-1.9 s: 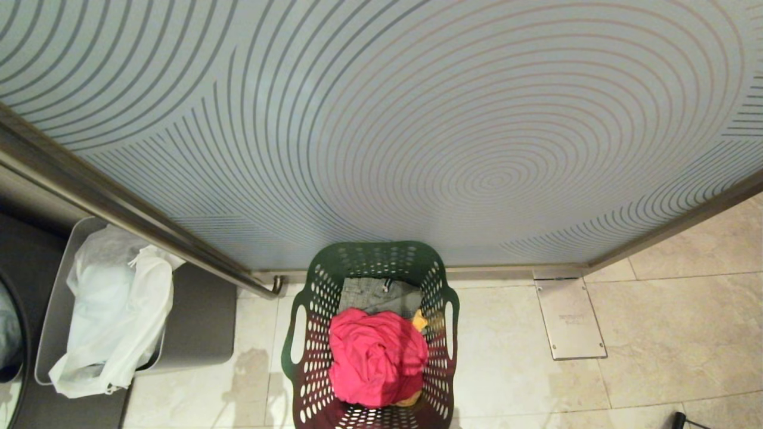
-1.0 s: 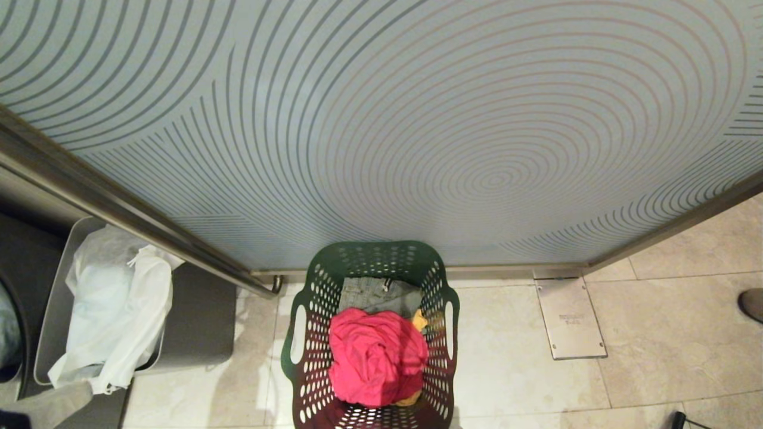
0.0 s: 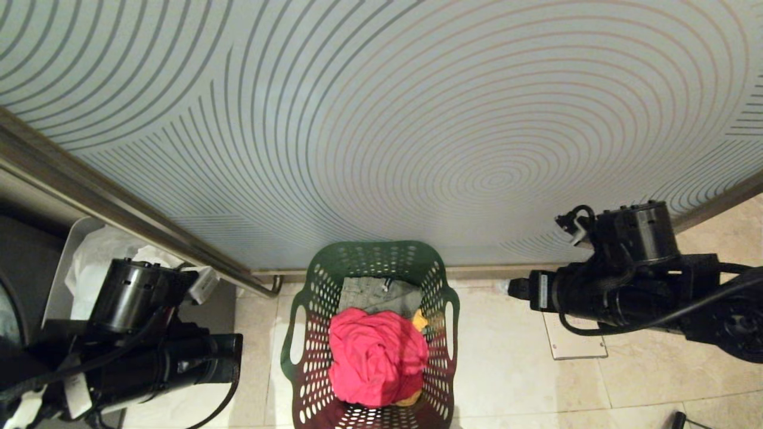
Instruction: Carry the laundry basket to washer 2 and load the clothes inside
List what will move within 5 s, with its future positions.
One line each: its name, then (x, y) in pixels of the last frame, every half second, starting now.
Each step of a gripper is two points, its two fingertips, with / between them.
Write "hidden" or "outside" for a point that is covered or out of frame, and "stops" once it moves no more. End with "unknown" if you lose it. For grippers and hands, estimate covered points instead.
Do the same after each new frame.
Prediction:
robot's left gripper: (239, 348)/(241, 349) (236, 357)/(272, 357) (259, 351)/(309, 352) (286, 353)/(334, 355) (308, 346)/(354, 348) (293, 341)/(343, 345) (290, 327)/(341, 330) (291, 315)/(341, 319) (276, 304)/(326, 309) (277, 318)/(323, 322) (294, 340)/(338, 338)
robot's right gripper: (495, 283)/(541, 289) (454, 288)/(502, 297) (437, 296)/(484, 305) (426, 296)/(472, 307) (413, 295)/(456, 305) (406, 298)/(449, 308) (398, 304)/(441, 316) (399, 309)/(442, 319) (399, 308)/(441, 319) (398, 308)/(441, 318) (395, 301)/(435, 312)

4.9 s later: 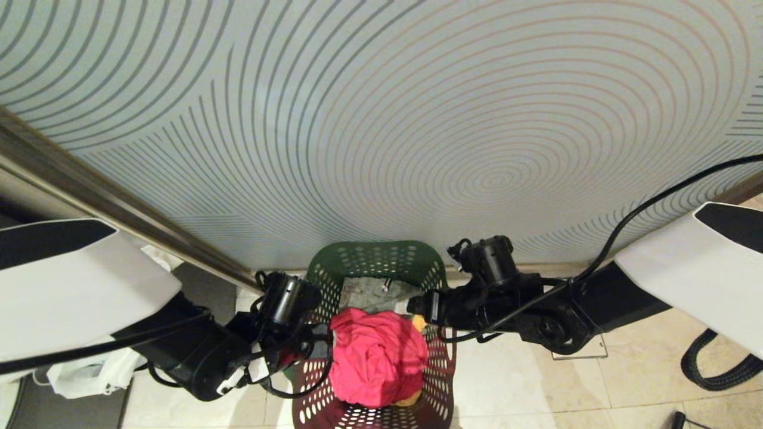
robot's left gripper: (292, 338)/(337, 337) (308, 351)/(350, 345) (318, 342)/(359, 333) (323, 341)/(363, 329) (321, 345)/(362, 333) (321, 350)/(362, 338) (321, 352)/(362, 340) (327, 351)/(356, 343) (344, 352)/(348, 351) (353, 352)/(357, 350) (349, 360)/(353, 358)
robot's right gripper: (396, 304)/(437, 315) (391, 304)/(431, 314) (390, 309)/(430, 319) (390, 309)/(429, 318) (388, 308)/(428, 317) (388, 308)/(425, 316) (402, 310)/(414, 313) (403, 311)/(415, 313) (405, 315)/(414, 317) (403, 317)/(408, 317) (395, 310)/(400, 311)

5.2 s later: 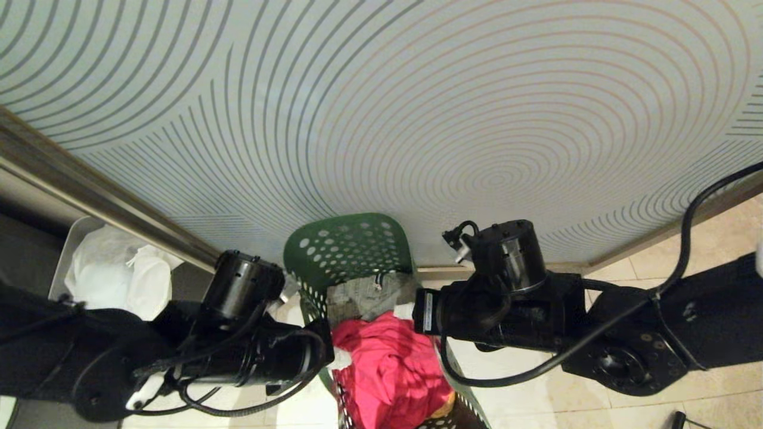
robot's left gripper: (349, 363)/(353, 360) (348, 359)/(352, 357) (349, 357)/(353, 355) (355, 362)/(359, 360) (355, 365)/(360, 363) (355, 366)/(359, 364) (357, 368)/(361, 366) (359, 370)/(363, 368) stops

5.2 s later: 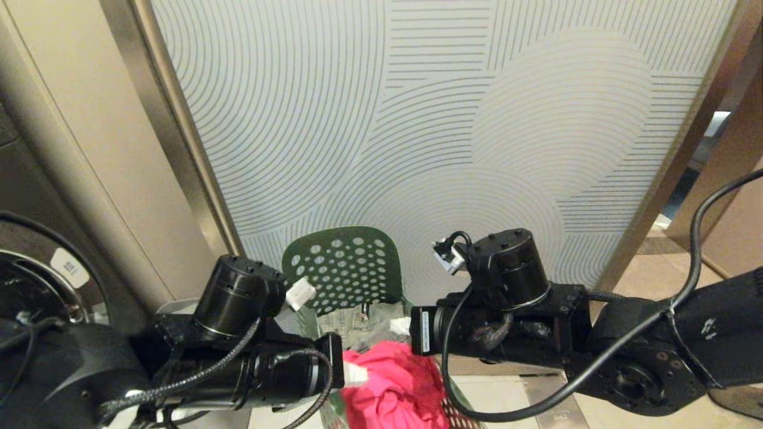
green perforated laundry basket: (374, 350) (374, 353) (373, 355) (373, 356) (372, 358) (370, 360) (370, 360) (373, 358) (374, 359) (386, 358) (421, 354)
robot's left gripper: (363, 374)/(368, 372) (363, 375)/(367, 373) (364, 376)/(368, 374) (363, 379)/(367, 377) (362, 380)/(367, 378) (361, 383)/(366, 381) (361, 383)/(366, 382) (362, 383)/(366, 381) (362, 385)/(367, 384) (377, 370)/(382, 368) (404, 353)/(408, 352)
robot's right gripper: (389, 322)/(395, 321) (388, 323)/(394, 323) (389, 326)/(395, 326) (390, 328)/(395, 327) (390, 329)/(395, 328) (391, 332)/(396, 331) (390, 329)/(396, 329) (391, 330)/(396, 329) (391, 331)/(397, 330) (407, 332)/(412, 331) (441, 315)/(445, 315)

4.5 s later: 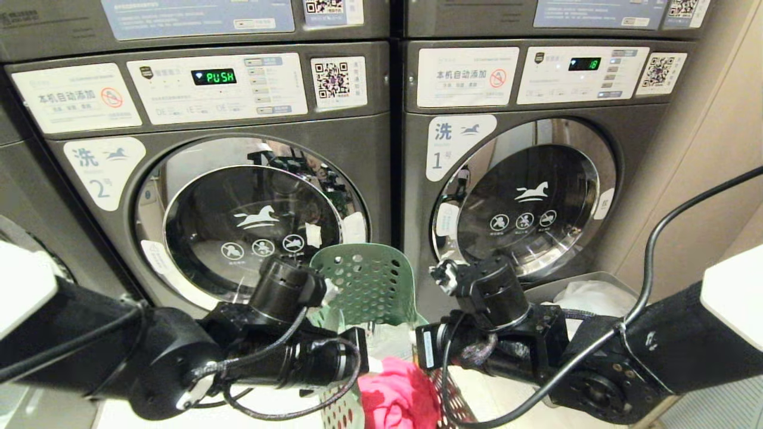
green perforated laundry basket: (387, 357) (422, 354) (444, 356) (464, 356) (476, 351) (485, 347) (492, 341) (492, 335) (490, 331) stops
robot's left gripper: (379, 368)/(383, 366) (406, 353)/(410, 352) (431, 355)/(435, 354) (451, 352)/(455, 351) (459, 351)/(464, 350) (470, 352)/(474, 351) (472, 345)/(476, 345) (473, 343)/(478, 343) (471, 338)/(475, 337) (459, 342)/(476, 339) (425, 334)/(464, 329)
robot's right gripper: (409, 332)/(414, 331) (443, 314)/(447, 313) (475, 305)/(479, 305) (486, 309)/(490, 309) (497, 302)/(501, 303) (508, 298)/(512, 299) (509, 294)/(513, 295) (509, 290)/(513, 291) (512, 287)/(516, 288) (514, 288)/(518, 288) (516, 293)/(520, 294)

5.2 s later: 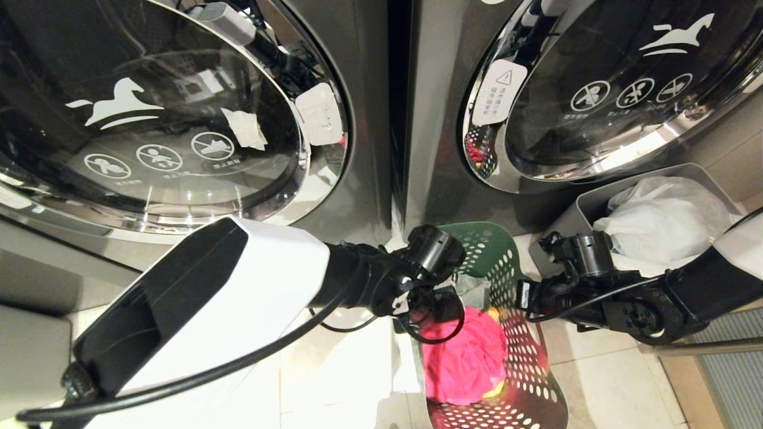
green perforated laundry basket: (484, 334) (483, 335) (484, 335) (484, 335) (484, 335) (483, 336) (492, 328) (502, 321) (512, 314) (517, 310) (517, 310)
robot's left gripper: (422, 325)/(466, 315) (385, 322)/(431, 317) (383, 310)/(431, 304) (369, 309)/(421, 300) (334, 267)/(389, 247) (275, 267)/(333, 243) (268, 265)/(326, 239) (266, 267)/(325, 242) (267, 270)/(326, 245) (266, 274)/(325, 250) (250, 292)/(286, 277)
robot's right gripper: (517, 296)/(520, 297) (518, 296)/(522, 297) (510, 294)/(537, 299) (522, 315)/(567, 321) (517, 319)/(557, 323) (538, 318)/(546, 318) (545, 298)/(553, 298) (568, 289)/(577, 289) (569, 286)/(577, 286) (550, 287)/(582, 285) (560, 283)/(613, 278)

